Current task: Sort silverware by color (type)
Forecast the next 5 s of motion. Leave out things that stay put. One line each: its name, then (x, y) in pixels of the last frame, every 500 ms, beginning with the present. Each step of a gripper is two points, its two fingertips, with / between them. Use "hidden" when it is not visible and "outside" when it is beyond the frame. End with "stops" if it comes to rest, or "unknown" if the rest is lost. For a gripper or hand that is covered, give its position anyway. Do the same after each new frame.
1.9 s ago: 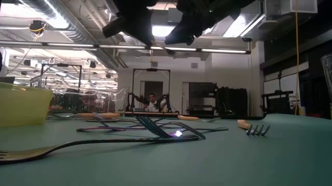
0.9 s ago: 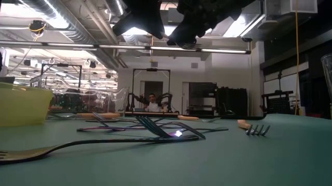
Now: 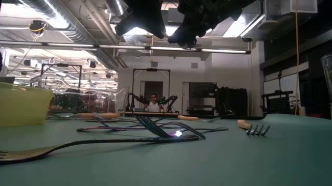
wooden-handled fork: (171, 40) (169, 41) (168, 46) (166, 44) (160, 25) (161, 14) stops
robot's left gripper: (166, 34)/(164, 36) (167, 33)/(164, 37) (167, 29)/(164, 33) (131, 22)/(129, 23) (110, 17)/(110, 16) (132, 14)/(133, 12) outside outside outside stops
robot's right gripper: (169, 40)/(169, 40) (169, 42)/(169, 42) (173, 53)/(173, 53) (175, 56)/(175, 56) (161, 31)/(161, 31) (151, 4)/(151, 4) outside outside (150, 1)/(150, 1) stops

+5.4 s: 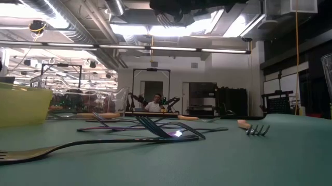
wooden-handled fork: (160, 13) (148, 12) (124, 21) (104, 49) (95, 73) (88, 93) (86, 104) (86, 107) (86, 109) (86, 111) (88, 114)
robot's left gripper: outside outside outside (107, 29)/(108, 29) (107, 62)/(108, 61) (106, 88)/(106, 88) (103, 101)/(104, 102) (106, 106)/(107, 106) (109, 108)/(110, 108) stops
robot's right gripper: (150, 2)/(150, 5) (176, 8)/(176, 12) (196, 24)/(195, 27) (192, 36)/(192, 38) (191, 40)/(191, 42) (192, 41)/(192, 43) (193, 42)/(193, 44) (193, 42)/(193, 44) (193, 42)/(193, 44) (193, 42)/(193, 44) (195, 43)/(194, 45)

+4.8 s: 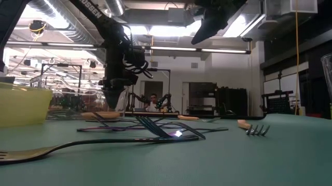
robot's left gripper: (111, 108)/(113, 108) (106, 96)/(108, 96) (114, 68)/(116, 67) (132, 54)/(133, 51) (137, 46)/(137, 42) (148, 40)/(148, 35) (150, 64)/(149, 60) (138, 89)/(134, 86) (138, 122)/(133, 123) (136, 137)/(130, 139) (135, 138)/(130, 140)
robot's right gripper: (194, 42)/(193, 44) (195, 44)/(195, 45) (199, 46)/(198, 48) (202, 48)/(201, 50) stops

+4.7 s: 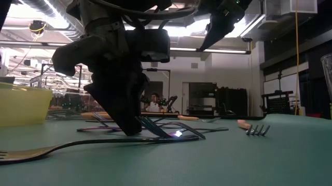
iridescent metal fork: (147, 128) (147, 128) (145, 129) (146, 98) (133, 65) (93, 42) (56, 38) (29, 43) (18, 59) (11, 79) hidden
robot's left gripper: (136, 137)/(130, 139) (134, 138)/(131, 140) (133, 138)/(133, 139) (138, 110)/(138, 110) (136, 65)/(136, 65) (92, 46)/(92, 46) (74, 11)/(74, 11) (28, 23)/(28, 23) outside outside outside

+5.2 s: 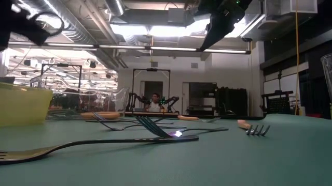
robot's left gripper: outside outside outside outside outside outside (14, 62)/(16, 62) (58, 54)/(61, 54) (63, 53)/(67, 52) (63, 53)/(67, 52) (66, 52)/(69, 52)
robot's right gripper: (203, 49)/(202, 50) (203, 49)/(202, 50) (203, 49)/(202, 50) (203, 49)/(202, 50) (203, 49)/(202, 50) (203, 49)/(202, 50) (206, 37)/(202, 41) (218, 21)/(210, 26) (257, 51)/(245, 55) (252, 91)/(240, 91) (250, 114)/(238, 113)

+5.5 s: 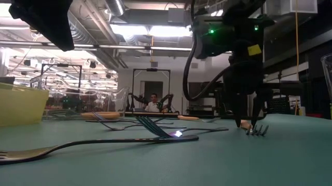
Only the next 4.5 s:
wooden-handled fork: (252, 128) (248, 128) (242, 127) (223, 114) (184, 82) (156, 59) (144, 46) (136, 36) (130, 29) (130, 29)
robot's left gripper: (68, 51)/(72, 51) (68, 51)/(72, 51) (69, 51)/(72, 50) (69, 51)/(73, 50) (79, 52)/(83, 51) (89, 64)/(95, 62) (96, 52)/(100, 49) (116, 32)/(121, 25) (125, 25)/(130, 18) (123, 24)/(129, 17)
robot's right gripper: (252, 129)/(240, 127) (255, 133)/(245, 131) (252, 133)/(247, 132) (237, 123)/(233, 122) (200, 96)/(197, 95) (172, 81)/(169, 79) (159, 67)/(156, 65) (139, 47)/(138, 44) (136, 42)/(134, 39) (136, 42)/(135, 39)

